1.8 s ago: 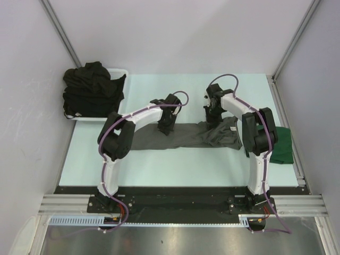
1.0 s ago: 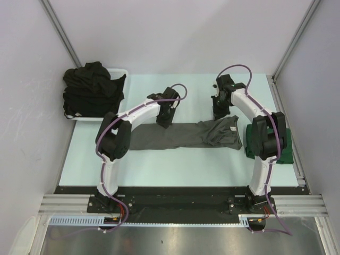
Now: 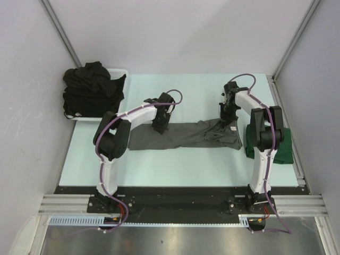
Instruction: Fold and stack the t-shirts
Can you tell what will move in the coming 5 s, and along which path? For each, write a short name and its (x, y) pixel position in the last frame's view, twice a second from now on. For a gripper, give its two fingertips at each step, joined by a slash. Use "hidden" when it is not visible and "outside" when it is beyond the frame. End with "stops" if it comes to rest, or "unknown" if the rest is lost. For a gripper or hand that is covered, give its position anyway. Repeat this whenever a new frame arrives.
robot's left gripper: (162, 133)/(162, 133) (162, 133)/(162, 133) (162, 133)/(162, 133) (154, 138)/(154, 138) (147, 146)/(147, 146) (146, 146)/(146, 146) (144, 146)/(144, 146) (145, 141)/(145, 141) (149, 132)/(151, 133) stops
robot's right gripper: (222, 127)/(222, 127) (231, 125)/(231, 125) (226, 120)/(226, 120) (222, 120)/(222, 120) (221, 122)/(221, 122) (222, 122)/(222, 122) (222, 123)/(222, 123) (214, 125)/(214, 125) (209, 121)/(214, 120) (209, 125)/(213, 125) (211, 132)/(215, 132)

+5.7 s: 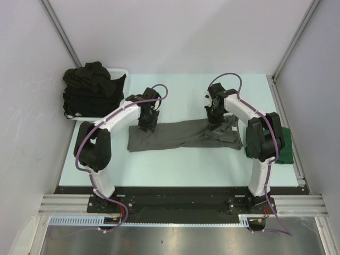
robot's left gripper: (147, 131)/(153, 132) (147, 132)/(153, 133) (147, 132)/(153, 133) (148, 131)/(154, 132) (148, 131)/(154, 132) (148, 131)/(154, 132) (148, 131)/(153, 132) (154, 130)/(154, 130) (156, 132)/(156, 132) (156, 129)/(156, 129) (154, 133)/(154, 133)
robot's right gripper: (210, 130)/(211, 130) (210, 132)/(210, 132) (211, 136)/(211, 136) (208, 141)/(208, 141) (208, 148)/(209, 148) (205, 138)/(209, 138) (210, 134)/(212, 134) (214, 130)/(214, 130) (217, 131)/(217, 131) stops

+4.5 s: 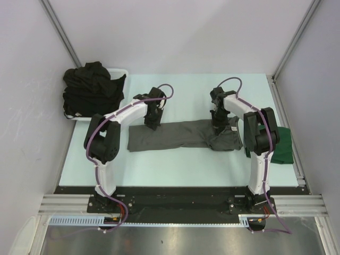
robot's left gripper: (156, 129)/(156, 129) (155, 132)/(155, 132) (153, 134)/(153, 134) (152, 135)/(152, 135) (151, 137)/(151, 137) (151, 137)/(151, 137) (150, 139)/(150, 139) stops
robot's right gripper: (217, 134)/(217, 134) (218, 133)/(218, 133) (217, 133)/(217, 133) (217, 131)/(217, 131) (217, 130)/(217, 130) (215, 127)/(215, 127) (214, 124)/(214, 124) (214, 125)/(214, 125) (214, 125)/(214, 125) (214, 124)/(214, 124) (215, 120)/(215, 120)

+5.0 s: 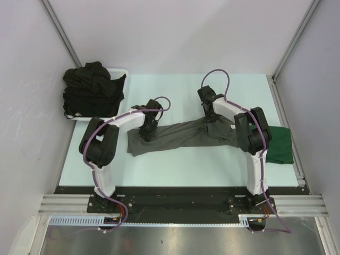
robot's left gripper: (149, 141)/(149, 141) (149, 141)/(149, 141) (148, 139)/(152, 139) (150, 135)/(154, 136) (148, 137)/(153, 138) (150, 131)/(156, 132) (150, 131)/(155, 132) (150, 131)/(155, 132) (150, 131)/(155, 132) (150, 129)/(156, 130) (151, 128)/(157, 129)
robot's right gripper: (215, 120)/(215, 120) (215, 119)/(216, 119) (212, 118)/(214, 118) (204, 123)/(206, 123) (205, 129)/(207, 129) (205, 129)/(207, 128) (203, 134)/(206, 134) (204, 135)/(204, 135) (204, 133)/(204, 133) (203, 134)/(203, 134) (204, 139)/(204, 139)

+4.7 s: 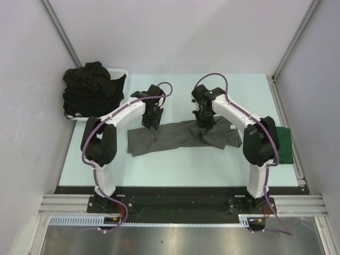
robot's left gripper: (151, 128)/(156, 130) (151, 128)/(157, 130) (140, 141)/(146, 142) (131, 152)/(137, 152) (133, 153)/(138, 153) (135, 152)/(136, 152) (131, 149)/(131, 149) (129, 148)/(129, 148) (123, 148)/(133, 149) (135, 129)/(143, 130) (142, 120)/(150, 121)
robot's right gripper: (203, 135)/(203, 135) (204, 143)/(205, 143) (200, 128)/(204, 127) (202, 126)/(205, 125) (205, 126)/(208, 125) (204, 127)/(207, 126) (204, 127)/(207, 126) (206, 130)/(209, 130) (207, 130)/(210, 129) (211, 129)/(214, 129) (221, 126)/(224, 126)

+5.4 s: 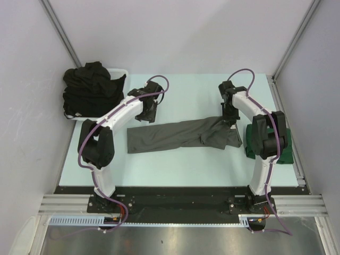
dark grey t-shirt: (186, 135) (186, 135) (186, 135) (186, 135) (186, 135) (187, 134) (187, 131) (188, 127) (186, 124) stops
robot's left gripper: (142, 120)/(149, 122) (140, 126)/(147, 127) (143, 125)/(143, 125) (142, 127)/(142, 127) (142, 128)/(142, 128) (142, 128)/(142, 128) (141, 129)/(141, 129) (138, 129)/(138, 129) (138, 130)/(138, 130) stops
robot's right gripper: (230, 126)/(230, 126) (232, 127)/(232, 127) (233, 130)/(233, 130) (235, 129)/(235, 129) (235, 128)/(235, 128) (234, 127)/(234, 127) (232, 117)/(232, 117) (228, 103)/(228, 103) (218, 97)/(218, 97) (217, 93)/(217, 93) (218, 88)/(218, 88)

